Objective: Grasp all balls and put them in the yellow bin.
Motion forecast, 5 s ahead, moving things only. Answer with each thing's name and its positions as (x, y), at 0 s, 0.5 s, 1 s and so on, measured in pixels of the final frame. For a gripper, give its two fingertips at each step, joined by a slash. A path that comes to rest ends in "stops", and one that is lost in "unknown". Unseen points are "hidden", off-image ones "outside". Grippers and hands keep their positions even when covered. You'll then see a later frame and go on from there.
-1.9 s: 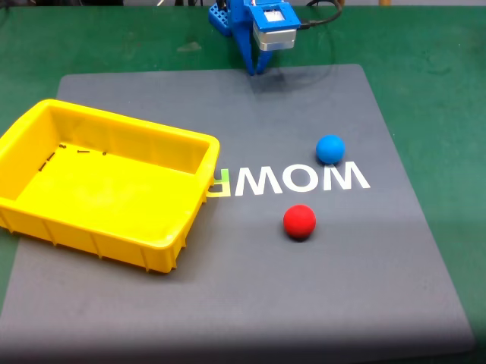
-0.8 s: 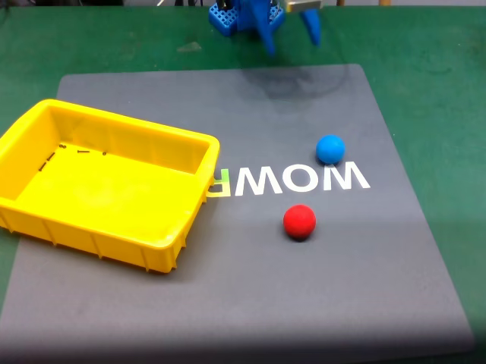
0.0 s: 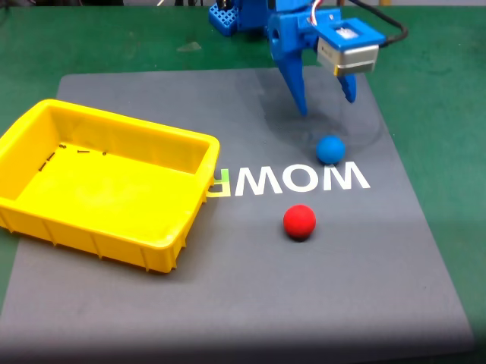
blue ball: (330, 149) (330, 149) (330, 149) (330, 150) (328, 150) (323, 145) (269, 120) (105, 123) (113, 163) (121, 186) (123, 186)
blue gripper: (305, 115)/(352, 102) (311, 143)/(356, 129) (315, 161)/(358, 146) (315, 167)/(353, 154) (316, 168)/(344, 160) (313, 163)/(335, 160) (254, 137)/(286, 139) (79, 129)/(117, 141) (69, 131)/(136, 147) (101, 132)/(189, 144) (215, 150)/(295, 144)

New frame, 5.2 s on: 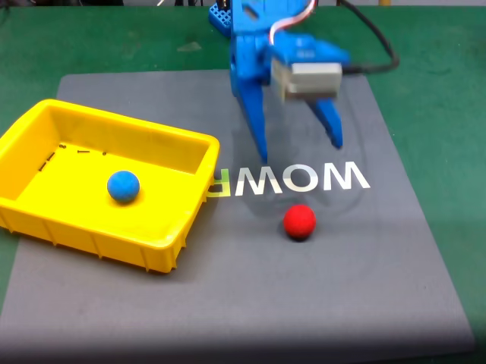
blue ball: (123, 187) (123, 187) (123, 187) (123, 187) (123, 187) (123, 187) (123, 187) (123, 187) (120, 184) (116, 174) (117, 168)
red ball: (299, 221) (299, 221) (299, 221) (299, 221) (295, 222) (290, 207) (266, 165) (129, 111) (95, 151) (118, 226) (125, 224)
blue gripper: (265, 162)/(339, 148) (264, 204)/(331, 190) (271, 226)/(333, 212) (276, 237)/(333, 223) (277, 242)/(319, 234) (277, 226)/(305, 224) (250, 184)/(283, 184) (109, 127)/(141, 136) (65, 115)/(121, 127) (68, 113)/(166, 125) (71, 108)/(172, 120)

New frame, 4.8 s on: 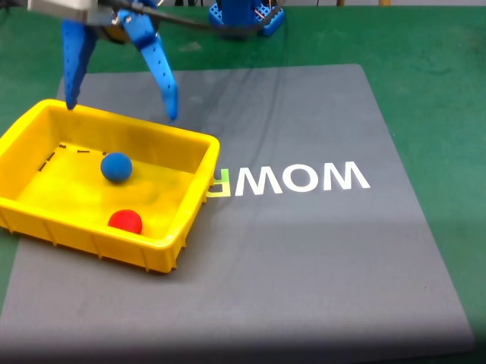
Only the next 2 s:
blue gripper: (71, 108)/(172, 120) outside (249, 67)/(257, 67) (245, 72)/(252, 71) (241, 74)/(248, 74)

